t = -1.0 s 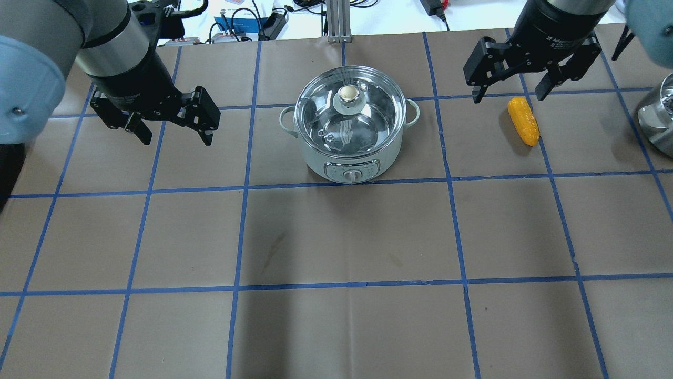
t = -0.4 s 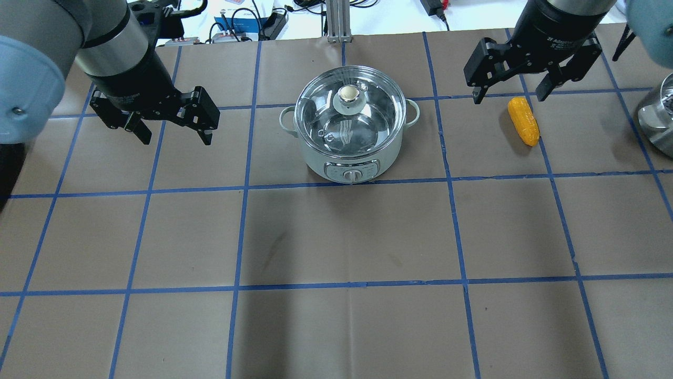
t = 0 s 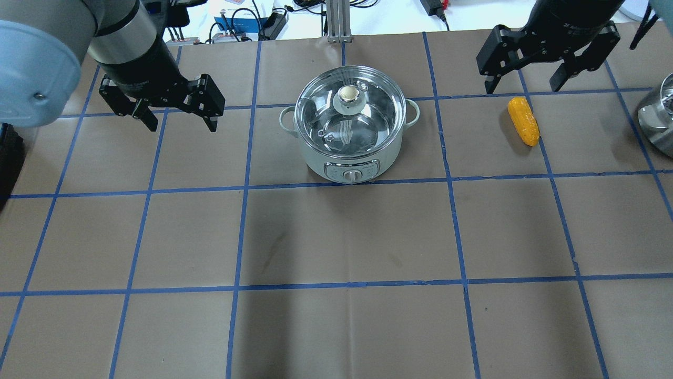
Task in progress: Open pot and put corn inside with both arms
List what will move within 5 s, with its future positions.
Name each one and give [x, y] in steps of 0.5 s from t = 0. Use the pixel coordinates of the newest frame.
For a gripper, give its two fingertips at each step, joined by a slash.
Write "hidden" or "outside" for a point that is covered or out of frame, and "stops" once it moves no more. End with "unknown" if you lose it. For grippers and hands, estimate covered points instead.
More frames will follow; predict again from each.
glass pot lid: [350, 109] [350, 109] [350, 109] [350, 109] [350, 109] [350, 109] [349, 98] [290, 100] [208, 108] [202, 131] [205, 144]
yellow corn cob: [523, 120] [523, 120] [523, 120] [523, 120] [523, 120] [527, 114] [508, 102] [444, 103] [364, 111] [350, 124] [350, 126]
robot's left gripper: [160, 121]/[214, 121] [222, 88]/[271, 87] [310, 85]/[354, 81] [322, 95]/[364, 90] [328, 96]/[369, 91] [334, 95]/[366, 91] [339, 87]/[361, 84] [284, 68]/[308, 66] [198, 90]/[219, 90] [190, 121]/[208, 121] [180, 123]/[211, 122]
robot's right gripper: [496, 86]/[556, 84] [512, 75]/[570, 72] [517, 88]/[559, 83] [503, 116]/[536, 110] [506, 119]/[527, 115] [515, 112]/[530, 110] [506, 95]/[522, 93] [423, 94]/[440, 94] [359, 104]/[375, 104] [344, 119]/[359, 119] [339, 119]/[365, 118]

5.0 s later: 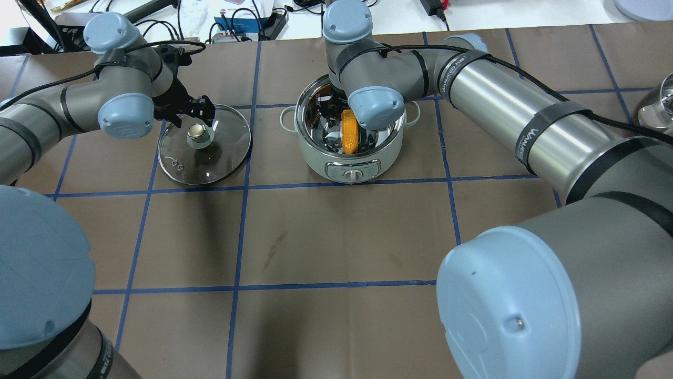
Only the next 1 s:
robot's left gripper: [180, 123]/[211, 122] [179, 113]/[218, 109] [181, 99]/[229, 95]
robot's right gripper: [339, 119]/[365, 118] [348, 95]/[389, 93] [408, 92]/[459, 91]

